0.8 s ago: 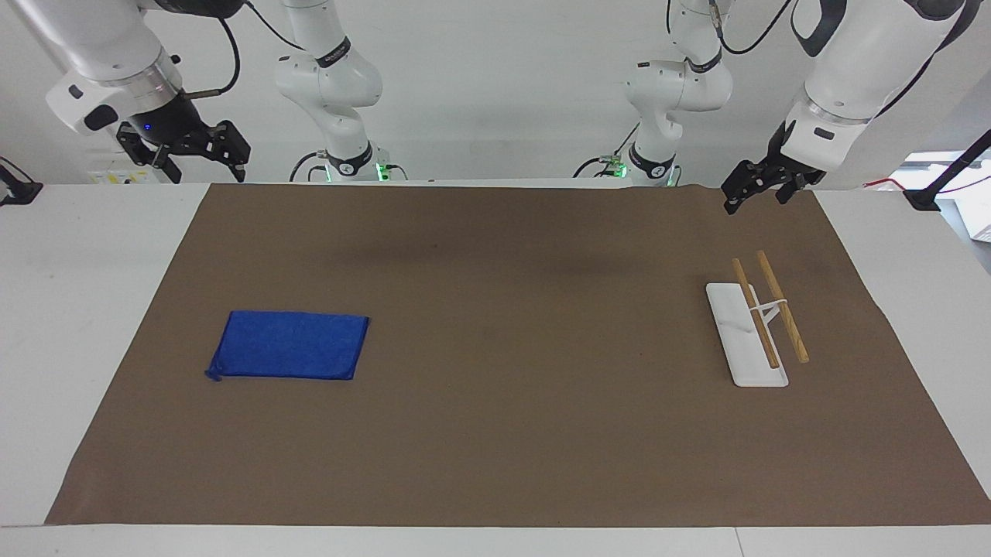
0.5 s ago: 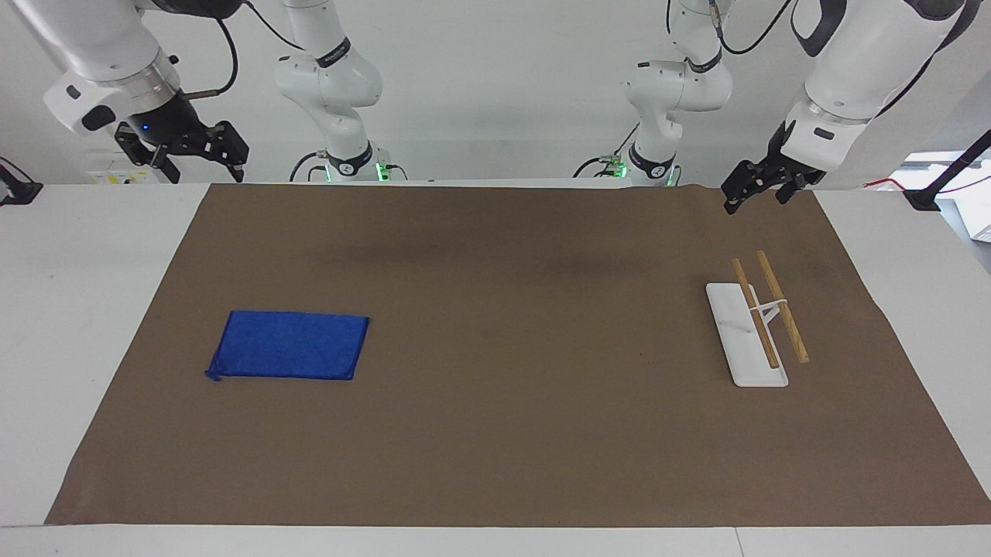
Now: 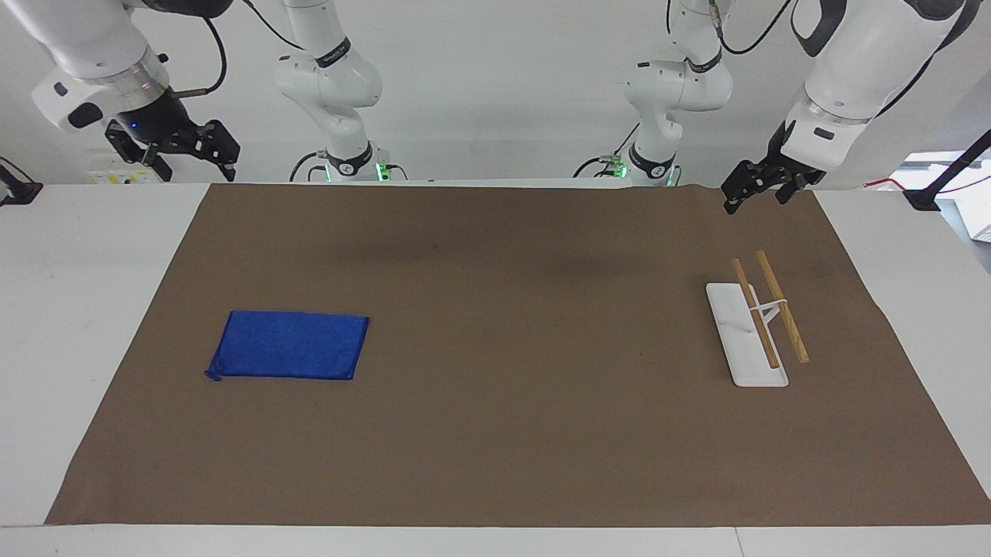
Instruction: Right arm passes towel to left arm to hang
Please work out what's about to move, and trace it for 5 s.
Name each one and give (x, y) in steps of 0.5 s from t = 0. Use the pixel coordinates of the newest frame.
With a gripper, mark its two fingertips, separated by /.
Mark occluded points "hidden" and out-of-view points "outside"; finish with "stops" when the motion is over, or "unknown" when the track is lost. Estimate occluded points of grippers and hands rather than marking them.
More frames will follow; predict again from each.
blue towel: (290, 345) (290, 345) (290, 345) (290, 345) (287, 346) (315, 343) (416, 309) (488, 281) (540, 260) (550, 257) (550, 257)
robot's left gripper: (732, 210)/(779, 200) (732, 210)/(779, 200) (732, 210)/(779, 200) (732, 210)/(779, 200) (733, 209)/(782, 202) (757, 207)/(808, 204) (749, 224)/(791, 210) (641, 273)/(667, 250) (586, 295)/(604, 266) (576, 285)/(595, 257) (578, 277)/(585, 264)
robot's right gripper: (172, 177)/(231, 178) (223, 265)/(279, 260) (262, 335)/(308, 330) (277, 350)/(316, 345) (290, 351)/(304, 348) (309, 335)/(311, 335) (412, 301)/(414, 301) (504, 270)/(505, 271) (537, 251)/(538, 252) stops

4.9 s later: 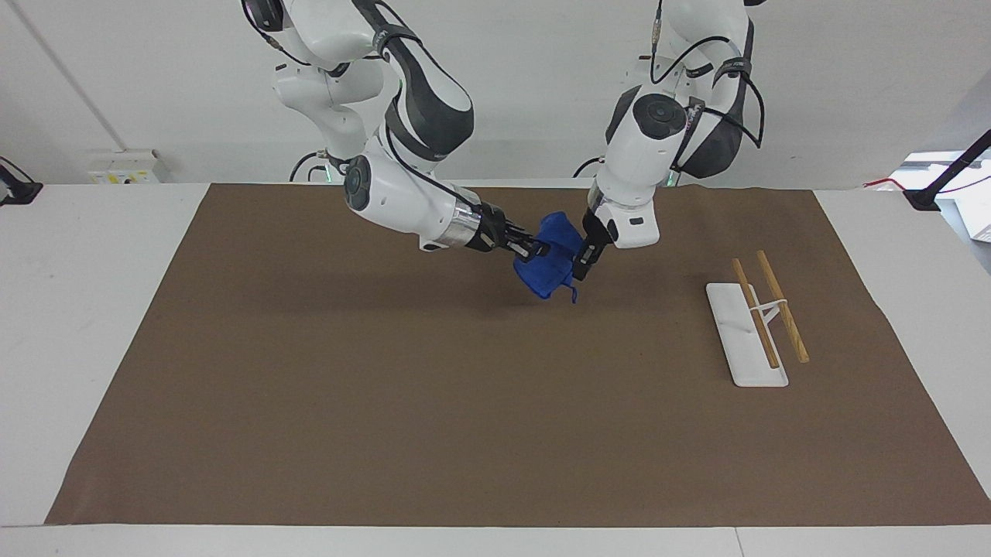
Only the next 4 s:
blue towel: (550, 257) (551, 258) (631, 289) (673, 290) (747, 304) (782, 301) (770, 303) (760, 306) (760, 306)
robot's left gripper: (577, 279)/(588, 262) (585, 272)/(585, 271) (635, 272)/(635, 271) (715, 268)/(715, 267) (815, 278)/(815, 277) (873, 270)/(873, 270) (871, 292)/(872, 283) (860, 278)/(874, 253) (815, 214)/(859, 206)
robot's right gripper: (544, 250)/(545, 251) (544, 250)/(545, 251) (544, 245)/(557, 257) (470, 261)/(507, 275) (287, 255)/(340, 257) (178, 161)/(241, 164) (177, 183)/(238, 185) stops

